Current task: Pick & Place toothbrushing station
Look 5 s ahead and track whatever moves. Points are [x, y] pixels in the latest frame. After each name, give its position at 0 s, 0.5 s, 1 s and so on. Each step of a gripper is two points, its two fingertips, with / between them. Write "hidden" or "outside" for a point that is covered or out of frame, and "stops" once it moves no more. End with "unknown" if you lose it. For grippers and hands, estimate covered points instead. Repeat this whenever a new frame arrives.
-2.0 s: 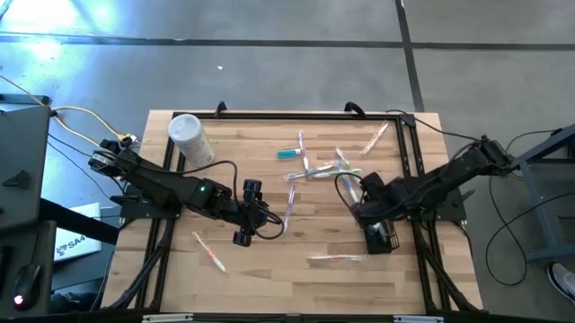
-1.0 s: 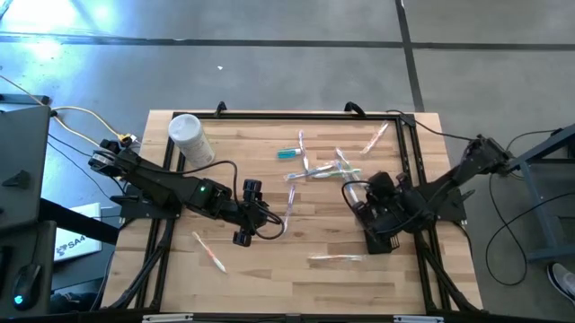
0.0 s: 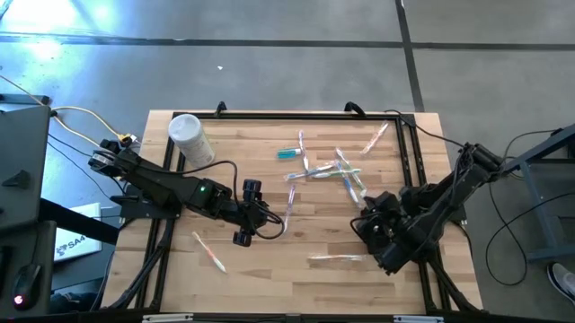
orange wrapped toothbrush: [209, 252] [209, 252] [209, 252] [209, 252] [209, 252] [209, 252] [209, 252] [209, 252] [209, 252] [209, 252] [225, 254]
robot's left gripper: [268, 206]/[265, 222] [268, 206]/[266, 223] [268, 206]/[265, 222] [269, 206]/[266, 223] [269, 206]/[266, 223] [266, 205]/[263, 222] [258, 213]/[254, 230] [218, 239]/[214, 256] [201, 238]/[199, 254] [209, 241]/[206, 256] [205, 247]/[204, 249]
robot's right gripper: [365, 196]/[365, 196] [368, 199]/[368, 199] [368, 199]/[368, 199] [370, 201]/[370, 200] [367, 202]/[374, 198] [371, 207]/[376, 204] [362, 230]/[363, 225] [352, 246]/[353, 239] [343, 237]/[345, 230] [335, 230]/[337, 223] [333, 242]/[334, 235]

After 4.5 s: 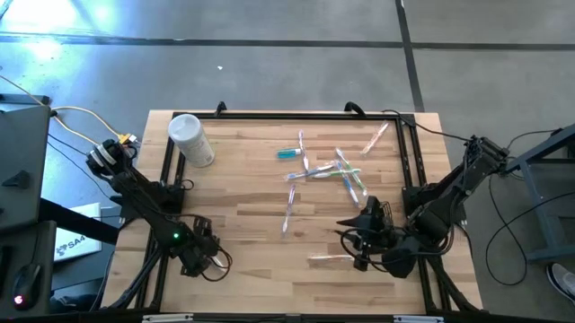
orange wrapped toothbrush: [209, 252] [225, 254] [240, 256] [256, 257] [269, 250] [270, 251] [272, 250] [276, 250] [286, 252] [323, 261] [360, 269]
robot's left gripper: [209, 241]/[206, 256] [205, 247]/[204, 249] [222, 239]/[222, 239] [257, 253]/[257, 253] [269, 248]/[269, 248] [269, 249]/[269, 249] [274, 247]/[274, 247] [278, 241]/[278, 241] [280, 247]/[280, 247] [282, 249]/[278, 245] [290, 220]/[285, 223]
robot's right gripper: [335, 230]/[337, 223] [333, 242]/[334, 235] [323, 240]/[325, 234] [307, 225]/[310, 220] [284, 243]/[285, 236] [272, 246]/[274, 229] [270, 246]/[271, 229] [270, 240]/[271, 235] [275, 239]/[275, 239] [306, 242]/[307, 242] [351, 265]/[351, 265]

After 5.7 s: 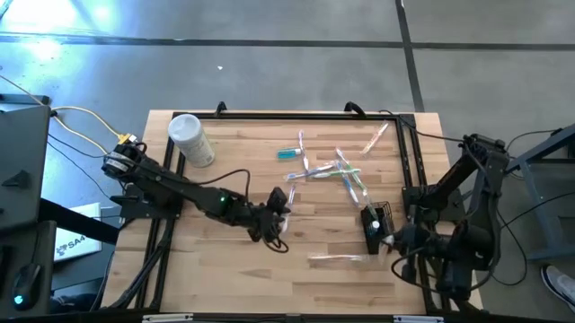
orange wrapped toothbrush: [385, 249] [382, 245] [381, 242] stops
robot's left gripper: [291, 210]/[285, 218] [291, 213]/[286, 223] [292, 218]/[286, 228] [291, 223]/[285, 233] [291, 223]/[285, 233] [291, 223]/[285, 233] [291, 223]/[285, 233] [291, 223]/[285, 233] [290, 222]/[285, 232] [282, 169]/[280, 179] [280, 135]/[280, 145]
robot's right gripper: [378, 238]/[378, 238] [379, 230]/[379, 230] [376, 231]/[376, 230] [378, 226]/[378, 226] [375, 229]/[375, 229] [375, 236]/[376, 233] [373, 238]/[379, 229] [372, 236]/[379, 225] [368, 245]/[371, 231] [366, 276]/[365, 258] [366, 283]/[364, 265]

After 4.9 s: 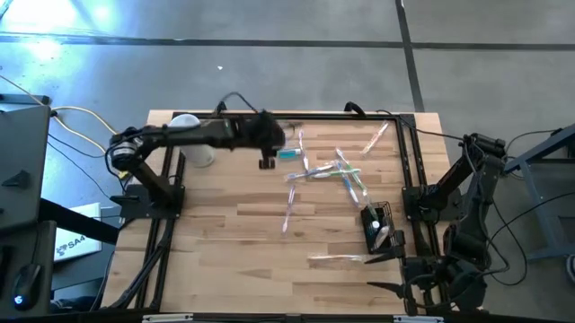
teal toothpaste tube: [288, 153] [288, 153] [288, 153] [288, 153] [288, 153] [289, 154] [287, 154] [286, 154] [302, 189] [303, 220] [298, 213]
robot's left gripper: [281, 138]/[281, 148] [277, 133]/[278, 143] [277, 134]/[277, 152] [282, 142]/[281, 158] [283, 149]/[282, 164] [284, 151]/[283, 165] [283, 155]/[283, 161] [281, 155]/[281, 159] [298, 184]/[296, 189] [300, 210]/[298, 215] [293, 205]/[292, 210]
robot's right gripper: [367, 282]/[365, 264] [364, 283]/[362, 265] [363, 283]/[361, 265] [363, 283]/[361, 265] [363, 283]/[361, 265] [363, 282]/[361, 265] [362, 281]/[361, 263] [362, 280]/[360, 262] [345, 278]/[344, 261] [323, 258]/[323, 242] [318, 258]/[318, 244]

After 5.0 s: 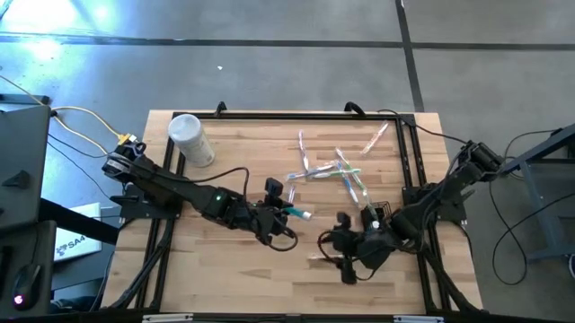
teal toothpaste tube: [298, 213] [296, 216] [294, 219] [293, 218] [293, 217] [293, 216] [294, 217] [308, 240] [346, 281] [373, 298] hidden
robot's left gripper: [293, 205]/[292, 210] [292, 208]/[291, 213] [290, 211]/[289, 216] [291, 210]/[290, 215] [293, 208]/[292, 213] [293, 207]/[292, 213] [293, 207]/[292, 217] [293, 201]/[290, 217] [290, 197]/[288, 213] [285, 194]/[282, 209] [285, 191]/[282, 206]
robot's right gripper: [318, 258]/[318, 244] [312, 235]/[315, 222] [305, 226]/[308, 213] [299, 232]/[301, 217] [298, 230]/[300, 216] [298, 224]/[299, 218] [298, 225]/[299, 219] [316, 248]/[316, 243] [348, 293]/[350, 289] [399, 303]/[405, 302] [429, 294]/[436, 292]

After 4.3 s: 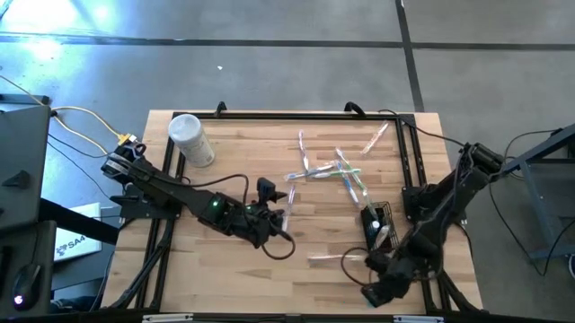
robot's left gripper: [287, 194]/[284, 209] [284, 194]/[281, 209] [285, 184]/[283, 200] [285, 182]/[282, 197] [284, 182]/[281, 197] [279, 181]/[277, 196] [277, 181]/[274, 196] [276, 181]/[273, 196] [273, 180]/[271, 195] [271, 175]/[268, 189] [264, 151]/[261, 166]
robot's right gripper: [379, 305]/[383, 303] [418, 303]/[424, 301] [426, 273]/[433, 271] [413, 240]/[419, 238] [407, 228]/[412, 226] [391, 221]/[396, 219] [387, 226]/[392, 224] [382, 231]/[388, 229] [384, 234]/[389, 233] stops

